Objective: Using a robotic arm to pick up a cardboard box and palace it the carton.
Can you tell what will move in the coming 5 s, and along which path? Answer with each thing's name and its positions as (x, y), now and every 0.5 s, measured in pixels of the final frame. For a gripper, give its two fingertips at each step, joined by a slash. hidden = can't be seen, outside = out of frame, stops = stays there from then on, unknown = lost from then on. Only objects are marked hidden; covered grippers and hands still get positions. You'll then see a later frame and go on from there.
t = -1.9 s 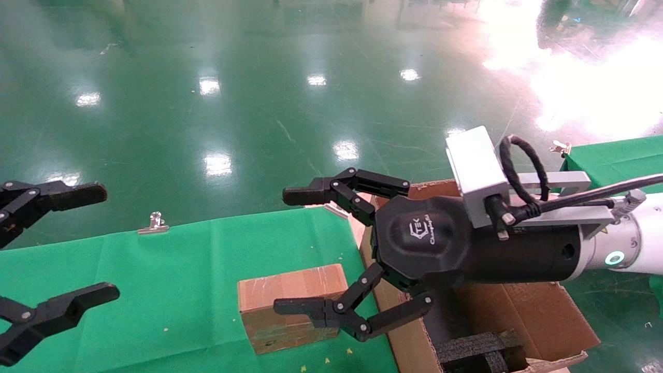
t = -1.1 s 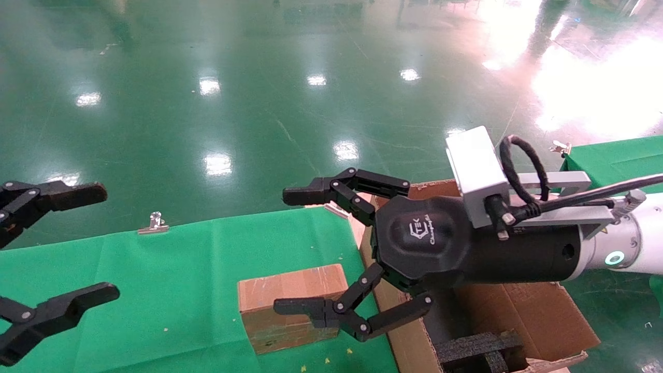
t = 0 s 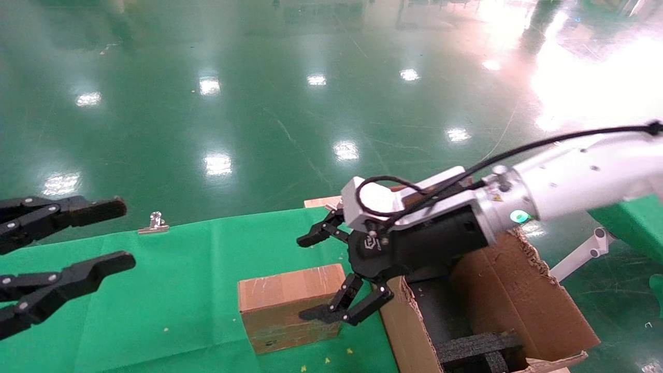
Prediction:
small taped cardboard box: (293, 308) (293, 308) (293, 308) (293, 308) (293, 308) (292, 303) (292, 273) (315, 184) (439, 159) (511, 206) (517, 228)
robot's left gripper: (69, 270)/(58, 209) (76, 247)/(71, 224) (75, 238)/(75, 233) (75, 237)/(74, 233) (76, 244)/(72, 227) (72, 263)/(63, 213) (61, 283)/(48, 202) (56, 289)/(42, 199) stops
robot's right gripper: (302, 304)/(299, 245) (302, 295)/(296, 247) (300, 302)/(287, 258) (299, 298)/(284, 256) (297, 297)/(284, 260) (293, 293)/(285, 269) (285, 260)/(282, 246) (304, 170)/(303, 157) (425, 134)/(426, 123) (514, 182)/(516, 172) (522, 212)/(525, 204)

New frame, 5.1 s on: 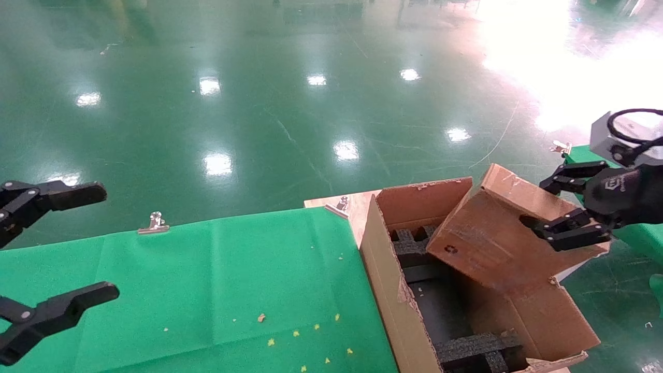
small taped cardboard box: (515, 230) (516, 250) (528, 247) (529, 253) (516, 263) (504, 272) (494, 278) (489, 283) stops
robot's right gripper: (521, 213)/(524, 205) (523, 224)/(528, 219) (530, 223)/(536, 218) (531, 230)/(538, 228) (516, 241)/(523, 240) (501, 250)/(508, 248) (488, 260)/(494, 259) (481, 270)/(487, 268) (479, 276)/(485, 274) (478, 277)/(485, 275) (476, 275)/(490, 271)

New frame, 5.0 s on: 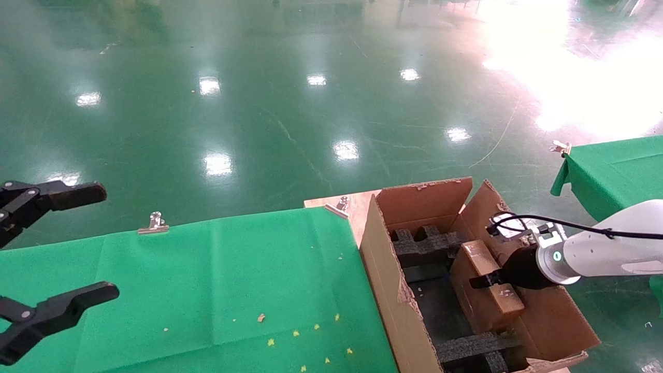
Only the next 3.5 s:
small taped cardboard box: (486, 287) (469, 309) stops
robot's right gripper: (476, 275)/(490, 271) (466, 252)/(491, 243) (423, 194)/(452, 181) (381, 175)/(410, 159) (365, 182)/(393, 164) (322, 206)/(346, 177) (288, 233)/(306, 188) (281, 266)/(290, 196)

